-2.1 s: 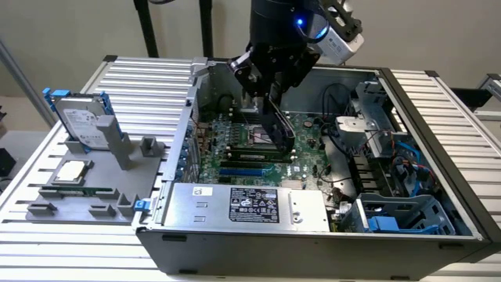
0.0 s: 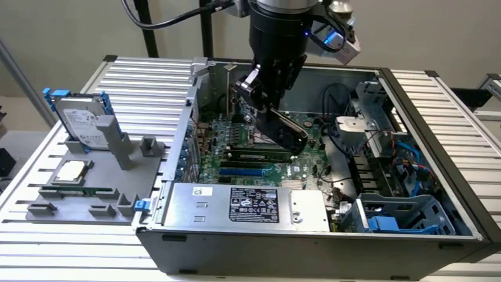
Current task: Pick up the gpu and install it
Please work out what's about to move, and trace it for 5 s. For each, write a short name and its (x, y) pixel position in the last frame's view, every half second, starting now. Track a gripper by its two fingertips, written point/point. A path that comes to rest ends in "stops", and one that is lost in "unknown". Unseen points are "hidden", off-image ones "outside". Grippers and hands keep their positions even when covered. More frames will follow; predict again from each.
graphics card with black cooler: (266, 121) (266, 122) (265, 123) (265, 125) (264, 127) (263, 128) (262, 130) (262, 133) (257, 137) (251, 143) (248, 148)
gripper: (268, 117)/(268, 117) (267, 119)/(267, 119) (267, 120)/(267, 120) (266, 122)/(266, 122) (265, 124)/(265, 124) (265, 126)/(265, 126) (264, 128)/(264, 128) (264, 132)/(264, 132) (258, 135)/(258, 135) (253, 141)/(253, 141) (249, 146)/(249, 146)

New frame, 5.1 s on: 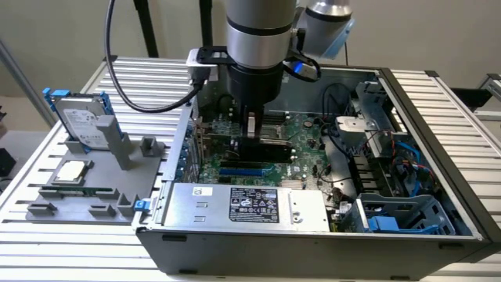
graphics card with black cooler: (247, 149) (245, 151) (243, 153) (241, 156) (238, 158) stops
gripper: (249, 146)/(249, 146) (245, 150)/(245, 150) (243, 153)/(243, 153) (242, 155)/(242, 155) (240, 157)/(240, 157) stops

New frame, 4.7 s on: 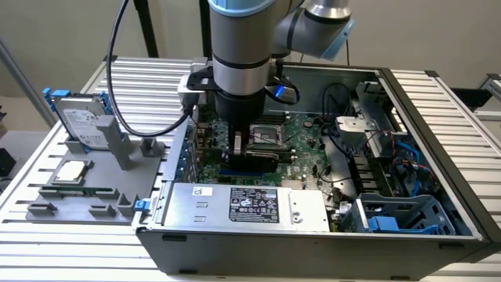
gripper: (239, 159)/(239, 159) (239, 160)/(239, 160) (239, 161)/(239, 161) (238, 161)/(238, 161) (238, 161)/(238, 161) (238, 161)/(238, 161) (237, 161)/(237, 161) (237, 163)/(237, 163) (237, 162)/(237, 164) (239, 136)/(236, 171) (239, 129)/(237, 162)

